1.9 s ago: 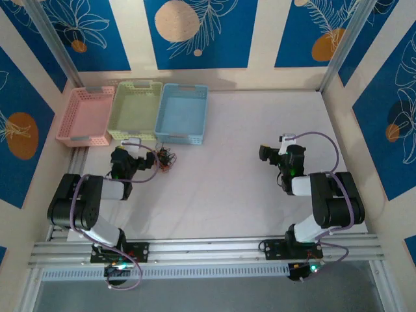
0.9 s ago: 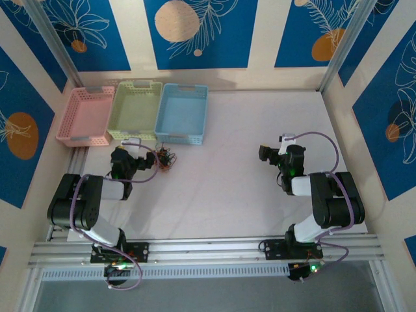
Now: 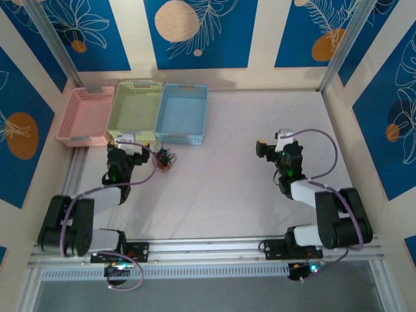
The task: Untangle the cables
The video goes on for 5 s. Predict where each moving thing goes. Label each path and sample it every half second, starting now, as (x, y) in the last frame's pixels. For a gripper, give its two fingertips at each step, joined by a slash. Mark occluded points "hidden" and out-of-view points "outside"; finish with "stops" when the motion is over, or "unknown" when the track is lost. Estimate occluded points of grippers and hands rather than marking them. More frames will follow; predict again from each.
pink basket: (87, 116) (87, 116) (87, 116) (87, 116) (90, 116) (103, 115) (126, 116) (141, 118) (151, 119) stops
green basket: (136, 111) (136, 111) (136, 111) (136, 111) (138, 111) (150, 110) (173, 110) (189, 113) (200, 115) stops
blue basket: (183, 114) (183, 114) (183, 114) (183, 114) (184, 113) (197, 112) (222, 112) (237, 114) (249, 115) stops
robot's left gripper: (120, 141)/(144, 142) (109, 136)/(132, 130) (100, 129)/(117, 118) (100, 114)/(117, 107) (109, 116)/(122, 113) (123, 115)/(124, 114) (163, 116)/(164, 116) (172, 119)/(174, 119) (177, 119)/(182, 118) (170, 112)/(183, 112) (145, 149)/(160, 148)
robot's right gripper: (262, 140)/(284, 139) (268, 114)/(290, 118) (243, 129)/(262, 132) (244, 132)/(263, 136) (244, 132)/(262, 135) (243, 132)/(261, 136) stops

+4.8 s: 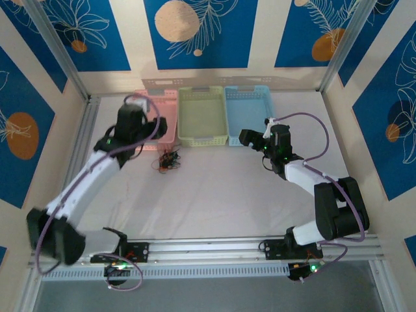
orange cable: (166, 163) (166, 163) (166, 163) (166, 163) (166, 163) (166, 163) (166, 163) (171, 164) (184, 165) (192, 165) (192, 163)
orange cable: (167, 162) (167, 162) (167, 162) (167, 162) (167, 162) (167, 162) (167, 162) (172, 163) (184, 165) (192, 165) (194, 163)
black cable: (170, 159) (170, 159) (170, 159) (170, 159) (170, 159) (170, 159) (170, 159) (176, 160) (189, 162) (197, 162) (197, 159)
green cable: (171, 161) (171, 161) (171, 161) (171, 161) (171, 161) (171, 161) (171, 161) (176, 162) (189, 164) (196, 165) (197, 162)
robot's left gripper: (148, 123)/(164, 122) (136, 162)/(152, 161) (138, 160)/(154, 158) (134, 160)/(149, 158) (133, 161)/(148, 158) (133, 160)/(148, 158) (132, 160)/(148, 158) (132, 160)/(148, 158) (133, 161)/(148, 158) (158, 154)/(171, 156) (174, 155)/(183, 157)
robot's right gripper: (243, 132)/(261, 136) (235, 134)/(253, 136) (227, 136)/(245, 134) (214, 135)/(232, 130) (181, 162)/(196, 157) (169, 157)/(183, 153) (167, 160)/(179, 157) (174, 162)/(175, 162) (192, 168)/(192, 168) (201, 164)/(201, 164) (201, 161)/(202, 161)

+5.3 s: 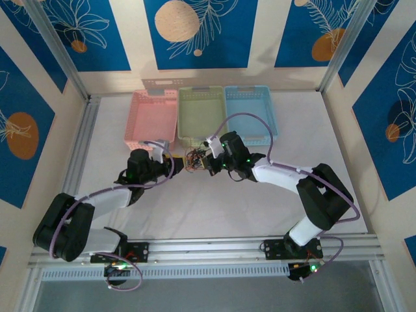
orange cable: (192, 161) (192, 161) (194, 167) (194, 167) (194, 167) (194, 167) (195, 167) (197, 161) (193, 157) (186, 157) (182, 164)
orange cable: (195, 161) (196, 161) (196, 168) (196, 168) (196, 168) (196, 168) (198, 168) (209, 164) (231, 168) (235, 168) (231, 172)
black cable: (198, 157) (198, 157) (198, 166) (198, 166) (198, 166) (198, 167) (200, 167) (216, 159) (244, 156) (247, 157) (226, 156)
green cable: (197, 161) (198, 161) (198, 170) (198, 170) (198, 170) (198, 170) (200, 170) (213, 161) (238, 156) (238, 157) (220, 158)
robot's left gripper: (179, 157)/(185, 158) (184, 158)/(185, 158) (184, 156)/(184, 157) (183, 157)/(184, 157) (183, 157)/(184, 157) (183, 157)/(184, 157) (183, 157)/(184, 157) (172, 154)/(172, 154) (145, 157)/(146, 157) (139, 158)/(140, 158) (142, 158)/(143, 158)
robot's right gripper: (203, 161)/(203, 160) (203, 161)/(203, 161) (207, 155)/(218, 150) (204, 156)/(211, 152) (195, 154)/(200, 151) (194, 160)/(199, 158) (197, 159)/(198, 159) (219, 150)/(219, 150) (253, 147)/(253, 147) (258, 148)/(258, 148) (233, 148)/(233, 148)

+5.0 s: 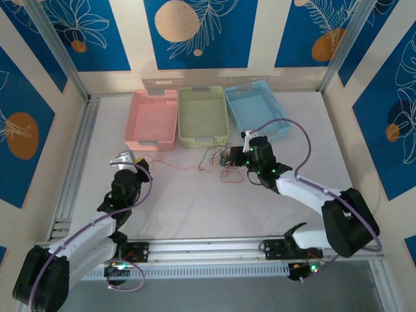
orange cable: (182, 164) (158, 178) (155, 177) (171, 166) (198, 148) (219, 138) (239, 130) (259, 122) stops
orange cable: (231, 172) (239, 168) (243, 165) (240, 165) (237, 165) (236, 165) (236, 165) (236, 165) (230, 169) (204, 179) (204, 179)
black cable: (226, 156) (266, 160) (271, 164) (263, 162) (256, 160) (255, 159) (256, 160) (256, 160) (235, 159) (205, 169) (204, 169)
green cable: (220, 158) (263, 160) (268, 164) (259, 163) (252, 162) (251, 161) (252, 162) (252, 162) (232, 159) (200, 174) (199, 175)
robot's left gripper: (142, 158)/(143, 158) (128, 162)/(129, 162) (125, 165)/(125, 165) (147, 161)/(148, 161) (177, 132)/(178, 132) (224, 85)/(224, 85) (250, 69)/(250, 69) (249, 102)/(261, 104) (205, 120)/(219, 127) (185, 156)/(199, 165) (181, 154)/(194, 158)
robot's right gripper: (232, 148)/(233, 148) (277, 152)/(277, 152) (283, 157)/(283, 158) (261, 152)/(261, 152) (258, 149)/(259, 149) (261, 150)/(261, 151) (262, 150)/(263, 150) (262, 150)/(262, 150) (239, 149)/(240, 149) (204, 157)/(204, 157) (203, 159)/(203, 159)

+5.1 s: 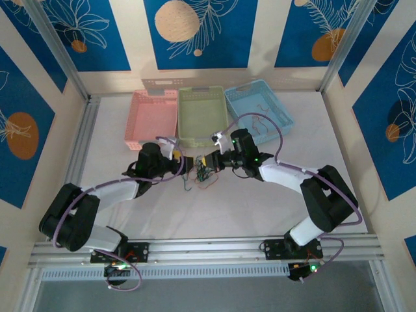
orange cable: (204, 179) (204, 179) (204, 180) (200, 180) (194, 178) stops
black cable: (203, 169) (203, 172) (201, 172) (196, 170) (187, 166) (186, 166) (186, 166) (185, 166) (185, 166) (185, 165) (185, 161)
green cable: (199, 175) (199, 177) (198, 177) (193, 175) (184, 172) (184, 172) (184, 172) (183, 172) (183, 173) (183, 172) (186, 168)
robot's left gripper: (182, 154)/(194, 158) (189, 155)/(202, 161) (185, 154)/(195, 158) (186, 155)/(187, 156) (173, 153)/(174, 153) (172, 152)/(173, 152) stops
robot's right gripper: (203, 160)/(203, 159) (203, 161)/(203, 161) (199, 163)/(199, 163) (201, 160)/(201, 160) (202, 158)/(211, 153) (191, 165)/(199, 161) (192, 166)/(199, 162) (193, 165)/(196, 163) (192, 166)/(197, 162) (192, 165)/(194, 164) (195, 165)/(196, 165)

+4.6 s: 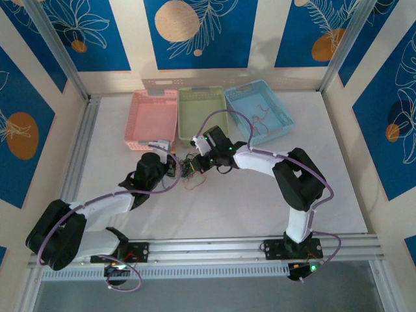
orange cable: (192, 178) (192, 175) (199, 171) (213, 167) (224, 163) (232, 161) (240, 161) (248, 162) (248, 164) stops
black cable: (185, 165) (185, 160) (193, 152) (203, 149) (207, 152) (208, 156) (210, 160) (211, 164) stops
green cable: (183, 172) (187, 167) (201, 161) (217, 157) (229, 156) (237, 158) (245, 160) (252, 162) (252, 164) stops
robot's left gripper: (172, 152)/(173, 152) (167, 151)/(168, 151) (144, 152)/(145, 152) (136, 155)/(137, 155) (131, 157)/(131, 157) (123, 160)/(124, 160) (118, 164)/(119, 163) stops
robot's right gripper: (193, 165)/(194, 164) (197, 164)/(197, 164) (218, 151)/(218, 151) (247, 146)/(247, 146) (258, 148)/(258, 149) (266, 151)/(266, 151) (282, 155)/(282, 155) (270, 150)/(280, 158) (246, 143)/(254, 145) (246, 147)/(253, 148) (247, 150)/(252, 151)

